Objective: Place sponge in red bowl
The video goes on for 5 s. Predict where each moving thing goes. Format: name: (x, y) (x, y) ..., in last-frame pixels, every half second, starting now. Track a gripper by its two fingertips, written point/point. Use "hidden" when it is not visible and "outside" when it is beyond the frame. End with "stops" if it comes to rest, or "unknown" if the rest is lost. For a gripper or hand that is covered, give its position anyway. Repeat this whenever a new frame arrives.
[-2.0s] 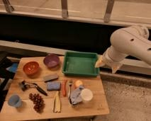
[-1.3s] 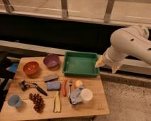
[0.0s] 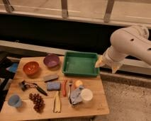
robot's right gripper: (98, 66)/(115, 71) (95, 66)/(112, 70) (76, 68)/(92, 69) (71, 69)/(87, 69) (65, 70)/(81, 69) (55, 76)/(69, 74) (47, 82)/(61, 80) (47, 82)/(61, 80) (45, 78)/(58, 76) (49, 80)/(62, 79) (50, 82)/(63, 81)

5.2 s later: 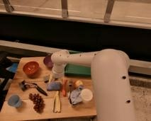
blue sponge: (54, 86) (54, 86) (54, 86) (54, 86) (54, 86) (51, 85) (47, 83) (44, 76) (37, 66) (26, 62) (27, 62)
robot's right gripper: (51, 83)/(64, 82) (51, 84)/(63, 84) (50, 85)/(62, 85) (52, 84)/(65, 84) (52, 85)/(64, 85) (55, 84)/(58, 84) (54, 82)/(55, 82) (52, 75)/(53, 75) (46, 65)/(47, 65) (35, 61)/(36, 61) (36, 61)/(37, 61)

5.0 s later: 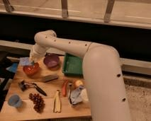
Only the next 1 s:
blue sponge: (27, 62) (28, 63) (29, 64)
robot's right gripper: (36, 61)/(37, 61) (36, 61)/(37, 61) (33, 63)/(42, 64)

